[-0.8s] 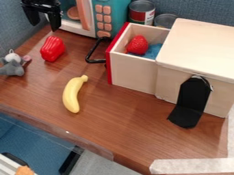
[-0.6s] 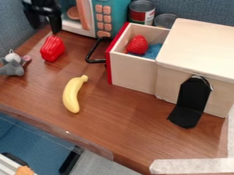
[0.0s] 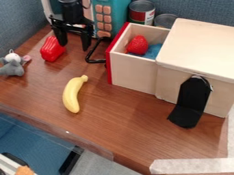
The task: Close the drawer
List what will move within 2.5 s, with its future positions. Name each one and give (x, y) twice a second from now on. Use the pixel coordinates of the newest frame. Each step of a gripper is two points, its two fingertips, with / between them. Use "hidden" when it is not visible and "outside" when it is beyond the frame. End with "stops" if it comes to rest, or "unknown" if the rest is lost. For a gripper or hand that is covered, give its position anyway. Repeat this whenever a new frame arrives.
wooden drawer with red front: (137, 58) (138, 58) (141, 59) (151, 60) (165, 63) (178, 66)
black robot gripper: (63, 46)/(85, 50) (81, 50)/(101, 54) (90, 57)/(99, 59) (101, 61)/(106, 62) (113, 62)/(118, 64) (125, 64)/(130, 65)

